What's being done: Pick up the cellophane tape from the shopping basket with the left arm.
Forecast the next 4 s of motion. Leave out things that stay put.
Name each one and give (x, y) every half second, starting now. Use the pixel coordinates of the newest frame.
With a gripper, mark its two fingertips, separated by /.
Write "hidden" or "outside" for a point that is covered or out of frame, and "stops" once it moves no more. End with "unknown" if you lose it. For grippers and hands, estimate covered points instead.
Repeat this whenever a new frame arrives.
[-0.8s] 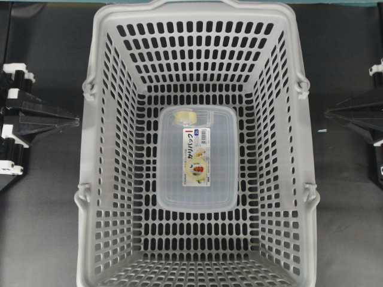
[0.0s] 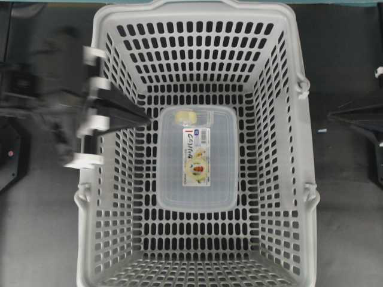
yellowish cellophane tape roll: (196, 169) (196, 169) (196, 169) (196, 169) (197, 167) (200, 152) (200, 147) stops
left gripper: (151, 119)/(151, 123) (184, 110)/(186, 150) (189, 131)/(190, 162) (194, 152)/(194, 174) (195, 157)/(194, 172) (197, 140)/(196, 156) (197, 135)/(196, 151) stops
right gripper: (327, 113)/(327, 117) (328, 96)/(333, 135) (332, 95)/(337, 134) (336, 94)/(342, 134) (337, 95)/(343, 135) stops

